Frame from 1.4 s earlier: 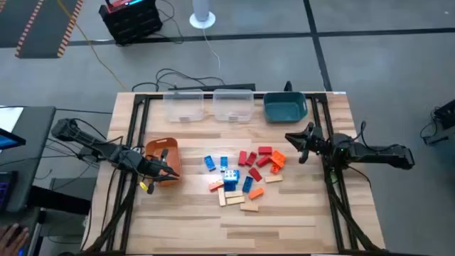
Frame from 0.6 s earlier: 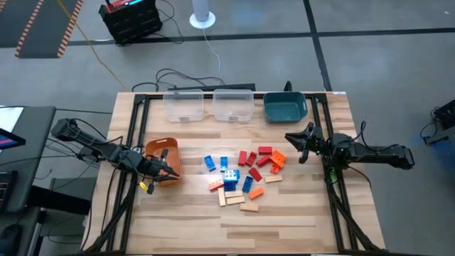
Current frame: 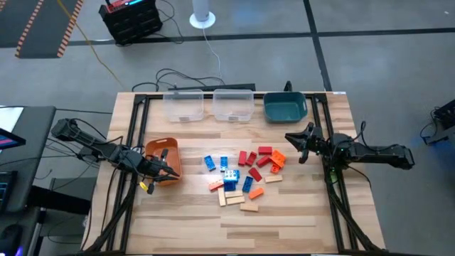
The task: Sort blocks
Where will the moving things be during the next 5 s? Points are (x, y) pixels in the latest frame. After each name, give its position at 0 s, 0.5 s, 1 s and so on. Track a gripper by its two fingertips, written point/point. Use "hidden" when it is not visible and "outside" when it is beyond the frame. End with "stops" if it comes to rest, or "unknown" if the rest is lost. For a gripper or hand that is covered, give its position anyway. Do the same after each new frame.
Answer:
robot's left gripper: (179, 178)/(178, 180) (179, 178)/(178, 180) (180, 176)/(179, 178) (181, 155)/(181, 157) (193, 141)/(194, 141) (214, 169)/(215, 173) (215, 182)/(218, 194) (212, 180)/(216, 191) (212, 182)/(212, 186) (183, 163)/(185, 166) (151, 168)/(154, 172)
robot's right gripper: (285, 137)/(286, 134) (285, 137)/(286, 134) (285, 137)/(286, 134) (287, 133)/(287, 131) (280, 143)/(281, 140) (269, 157)/(270, 151) (268, 157)/(270, 146) stops

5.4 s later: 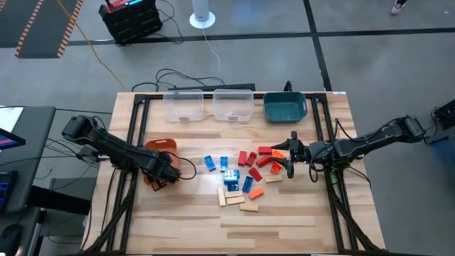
blue toy brick: (210, 163) (210, 163) (210, 163) hidden hidden hidden hidden hidden (186, 112) stops
robot's left gripper: (147, 166)/(151, 173) (187, 162)/(189, 170) (209, 164)/(209, 172) (211, 156)/(206, 166) (211, 160)/(205, 168) (205, 158)/(203, 162) (196, 124)/(195, 130) (183, 100)/(185, 105) (183, 107)/(186, 114) (188, 101)/(192, 110) (216, 141)/(213, 151)

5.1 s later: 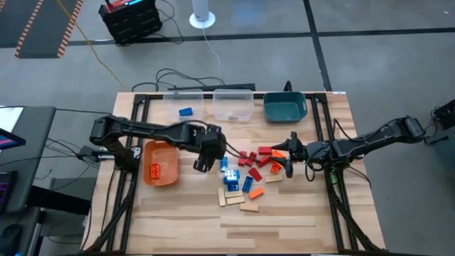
blue toy brick: (224, 164) (224, 164) (224, 164) (224, 164) (222, 160) (219, 154) hidden (219, 154) stops
blue toy brick: (232, 174) (232, 174) (232, 174) (232, 174) (230, 169) (227, 161) hidden (227, 160) (227, 160) (227, 160) hidden
blue toy brick: (230, 179) (230, 179) (230, 179) (230, 179) (229, 176) (227, 171) hidden (225, 169) stops
blue toy brick: (232, 187) (232, 187) (232, 187) hidden hidden hidden (224, 177) stops
wooden block: (222, 196) (222, 196) hidden hidden hidden hidden hidden hidden hidden hidden (230, 109)
wooden block: (234, 194) (234, 194) (234, 194) hidden hidden hidden (229, 183) stops
robot's left gripper: (218, 144)/(215, 155) (220, 179)/(215, 187) (224, 196)/(218, 202) (226, 196)/(219, 201) (223, 195)/(218, 199) (218, 193)/(216, 195) (226, 171)/(224, 173) (227, 135)/(226, 138) (231, 105)/(230, 108) (228, 100)/(228, 107) (230, 134)/(229, 142)

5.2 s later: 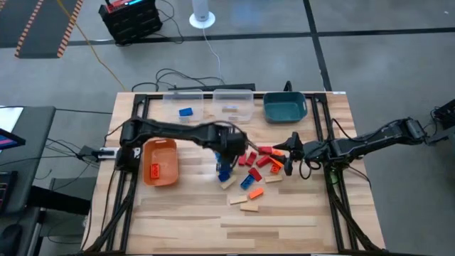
blue toy brick: (225, 169) hidden hidden hidden hidden hidden hidden hidden hidden hidden (173, 114)
blue toy brick: (224, 177) (224, 177) (224, 177) hidden hidden (173, 206) (166, 209) (157, 212) (151, 213) stops
robot's left gripper: (232, 149)/(231, 156) (230, 159)/(232, 167) (230, 166)/(231, 173) (229, 166)/(231, 173) (230, 166)/(232, 174) (228, 167)/(229, 174) (227, 163)/(227, 167) (199, 117)/(201, 121) (178, 104)/(181, 107) (183, 104)/(187, 110) (186, 171)/(186, 179)

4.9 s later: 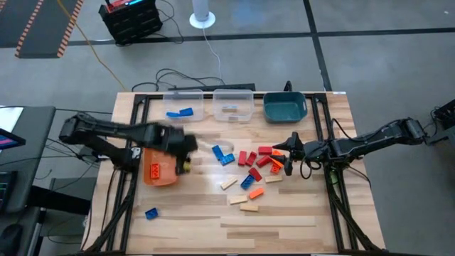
blue toy brick: (151, 213) (151, 213) hidden hidden hidden hidden hidden hidden hidden hidden (185, 104)
robot's left gripper: (190, 153)/(191, 161) (164, 205)/(166, 213) (147, 214)/(152, 223) (144, 205)/(150, 218) (147, 207)/(152, 219) (152, 212)/(154, 218) (185, 190)/(187, 196) (191, 133)/(193, 138) (183, 104)/(187, 108) (187, 101)/(193, 109) (213, 134)/(213, 144)

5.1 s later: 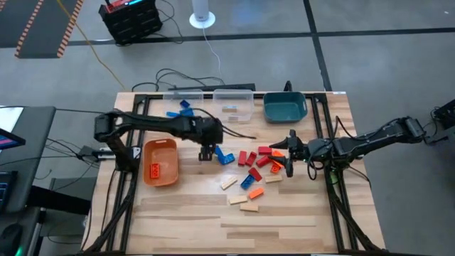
blue toy brick: (218, 152) (218, 152) hidden hidden hidden hidden hidden hidden (176, 102) stops
robot's left gripper: (215, 138)/(214, 148) (221, 148)/(217, 157) (217, 150)/(213, 158) (209, 143)/(207, 148) (187, 102)/(189, 108) (176, 103)/(183, 113) (210, 118)/(214, 129) (233, 143)/(236, 155) (232, 147)/(236, 158) (227, 150)/(232, 160) (227, 155)/(232, 165)
robot's right gripper: (268, 157)/(270, 146) (268, 158)/(270, 147) (269, 159)/(270, 148) (269, 159)/(270, 148) (269, 162)/(271, 151) (269, 161)/(271, 150) (269, 161)/(271, 150) (269, 162)/(271, 151) (270, 167)/(271, 155) stops

